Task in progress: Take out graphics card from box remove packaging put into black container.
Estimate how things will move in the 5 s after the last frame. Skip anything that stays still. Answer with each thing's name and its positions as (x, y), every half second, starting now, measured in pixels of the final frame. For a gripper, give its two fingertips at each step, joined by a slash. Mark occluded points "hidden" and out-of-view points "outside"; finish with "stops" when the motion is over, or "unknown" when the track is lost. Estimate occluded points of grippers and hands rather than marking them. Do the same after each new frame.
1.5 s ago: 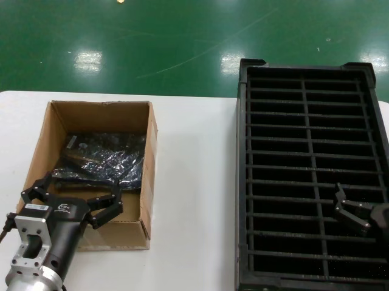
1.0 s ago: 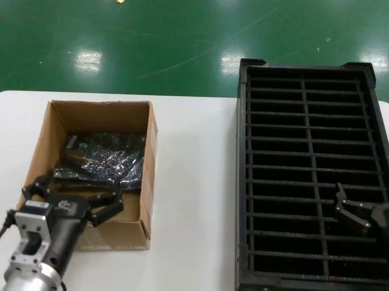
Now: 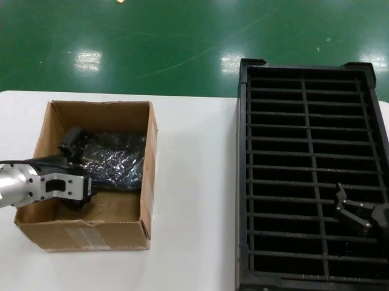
translucent antistatic bag: (102, 159) (102, 159) (103, 158) (101, 153) (95, 139) (90, 125) (100, 126) (134, 152) (146, 166) stops
graphics card: (97, 158) (98, 158) (98, 158) (96, 152) (91, 139) (85, 126) (95, 128) (128, 153) (140, 167) stops
robot's left gripper: (94, 137)/(94, 190) (103, 139)/(99, 184) (101, 148)/(99, 174) (102, 160)/(101, 172) (98, 157)/(98, 161) (89, 119)/(89, 122) (84, 96)/(84, 100) (121, 132)/(122, 135) (146, 149)/(146, 152) stops
robot's right gripper: (341, 185)/outside (341, 185)/outside (341, 185)/outside (341, 185)/outside (341, 185)/outside (341, 185)/outside (341, 185)/outside (341, 185)/outside (341, 184)/outside (279, 163)/(341, 149) (242, 172)/(291, 144)

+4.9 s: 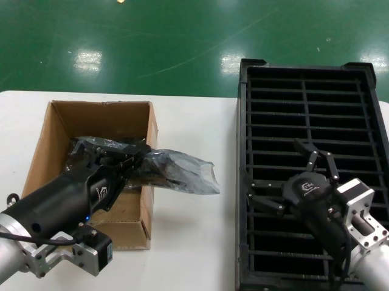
translucent antistatic bag: (147, 166) (147, 165) (147, 164) (146, 163) (146, 163) (146, 162) (146, 163) (146, 163) (145, 160) (146, 160) (173, 168)
graphics card: (140, 167) (140, 167) (140, 166) (140, 165) (140, 165) (140, 164) (140, 164) (140, 163) (141, 162) (154, 164) (193, 171)
robot's right gripper: (245, 170)/(298, 144) (227, 177)/(258, 151) (218, 185)/(232, 169) (212, 182)/(215, 178) (201, 178)/(203, 175) (184, 170)/(186, 167) (182, 178)/(185, 172) (172, 177)/(181, 163) (170, 167)/(176, 159) (182, 165)/(187, 159) (229, 173)/(234, 166)

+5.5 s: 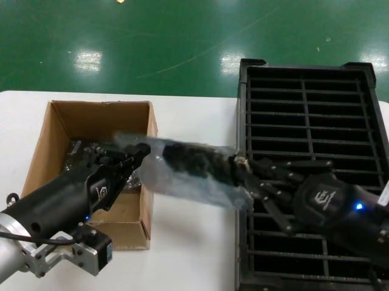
translucent antistatic bag: (185, 171) (182, 182) (187, 191) (200, 168) (197, 146) (204, 153) (201, 172) (192, 186) (190, 196) (187, 197) (185, 196)
graphics card: (205, 165) (201, 179) (205, 184) (218, 163) (217, 144) (225, 149) (224, 167) (215, 181) (211, 190) (209, 192) (207, 193)
robot's left gripper: (146, 149)/(146, 152) (146, 149)/(146, 152) (146, 149)/(146, 152) (146, 149)/(146, 152) (146, 149)/(146, 152) (146, 149)/(146, 152) (146, 151)/(146, 155) (141, 167)/(141, 172) (146, 176)/(143, 187) (147, 151)/(145, 188) (146, 167)/(144, 209)
robot's right gripper: (246, 169)/(251, 162) (239, 184)/(244, 176) (245, 192)/(249, 184) (257, 168)/(262, 161) (230, 154)/(234, 147) (263, 156)/(268, 149) (262, 175)/(267, 168) (255, 191)/(259, 183) (249, 197)/(253, 189) (245, 202)/(249, 193) (244, 200)/(248, 192)

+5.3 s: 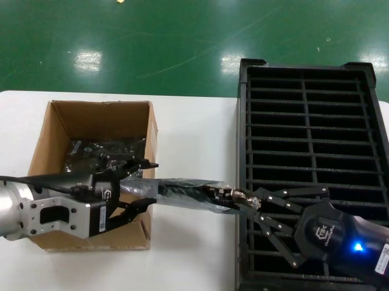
translucent antistatic bag: (184, 194) (184, 190) (180, 171) (175, 148) (181, 144) (191, 144) (198, 141) (205, 142) (212, 144) (216, 147) (213, 148)
graphics card: (207, 193) (209, 193) (242, 185) (282, 174) (290, 203) (290, 241) (303, 246) (308, 247) (311, 250) (313, 254) (312, 254)
robot's left gripper: (151, 167)/(150, 202) (149, 174)/(148, 187) (141, 168)/(141, 173) (141, 144)/(141, 148) (141, 136)/(142, 139) (153, 140)/(154, 143) (157, 134)/(159, 138) (166, 136)/(167, 139) (173, 138)/(174, 142) (177, 141)/(178, 144) (174, 141)/(175, 145)
robot's right gripper: (243, 201)/(247, 192) (242, 202)/(246, 193) (274, 190)/(278, 181) (326, 180)/(331, 171) (320, 203)/(323, 195) (319, 235)/(321, 226) (328, 239)/(330, 230) (333, 240)/(335, 231) (336, 247)/(337, 238) stops

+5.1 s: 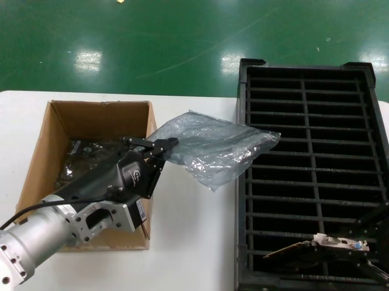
translucent antistatic bag: (212, 148) (211, 147) (210, 147) (211, 149) (216, 159) (218, 166) (210, 159) (204, 153) (202, 152) stops
graphics card: (312, 255) (309, 258) (305, 262) (302, 264) stops
robot's left gripper: (174, 141)/(175, 145) (168, 142)/(169, 145) (164, 140)/(165, 144) (174, 143)/(175, 146) (200, 167)/(202, 171) (186, 184)/(188, 187) (187, 165)/(194, 170) (155, 106)/(176, 124) (87, 80)/(133, 126) (91, 86)/(146, 134) (90, 97)/(152, 139)
robot's right gripper: (333, 245)/(333, 236) (322, 243)/(322, 234) (311, 247)/(311, 223) (306, 170)/(331, 135) (345, 117)/outside (338, 120)/outside (337, 120)/outside (337, 120)/outside (337, 121)/outside (332, 125)/outside (329, 134)/outside

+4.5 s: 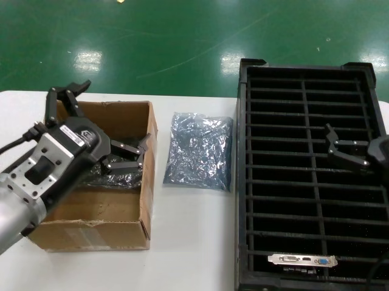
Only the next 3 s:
robot's left gripper: (91, 86)/(146, 134) (90, 97)/(152, 139) (82, 114)/(146, 145) (68, 140)/(134, 158) (54, 173)/(119, 180) (53, 176)/(118, 182) (53, 176)/(118, 182)
robot's right gripper: (332, 125)/outside (329, 134)/outside (330, 146)/outside (335, 162)/outside (340, 182)/outside stops

